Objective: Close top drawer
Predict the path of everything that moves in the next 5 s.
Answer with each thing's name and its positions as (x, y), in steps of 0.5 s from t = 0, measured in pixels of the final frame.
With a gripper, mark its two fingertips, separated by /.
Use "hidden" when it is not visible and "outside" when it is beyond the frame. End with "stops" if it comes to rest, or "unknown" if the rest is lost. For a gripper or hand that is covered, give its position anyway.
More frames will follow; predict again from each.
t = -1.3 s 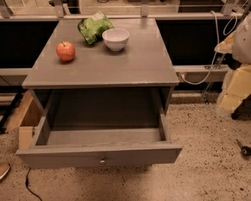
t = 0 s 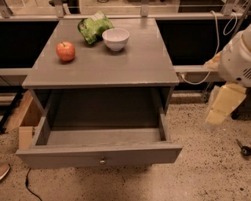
gray wooden top drawer: (102, 126) (102, 126) (102, 126) (102, 126) (102, 126) (102, 126) (102, 126) (102, 126) (102, 125) (103, 122) (103, 118)
robot gripper with yellow fingers: (210, 126)/(204, 66) (186, 143)/(188, 87) (170, 159)/(179, 105) (169, 158)/(177, 112) (169, 155)/(176, 136) (168, 161)/(171, 154) (166, 167)/(167, 162) (161, 170)/(162, 164) (155, 163)/(155, 159) (148, 155)/(149, 152) (143, 147)/(144, 144)

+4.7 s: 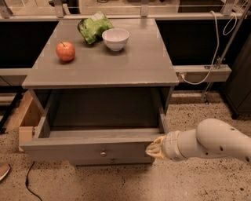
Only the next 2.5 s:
gray wooden top drawer: (103, 121) (103, 116) (104, 110) (104, 104) (105, 101) (105, 98)
robot gripper with yellow fingers: (146, 152)/(147, 149) (142, 143)/(143, 141) (138, 134)/(139, 131) (136, 127)/(136, 124) (136, 123)/(136, 121) (140, 119)/(140, 116)

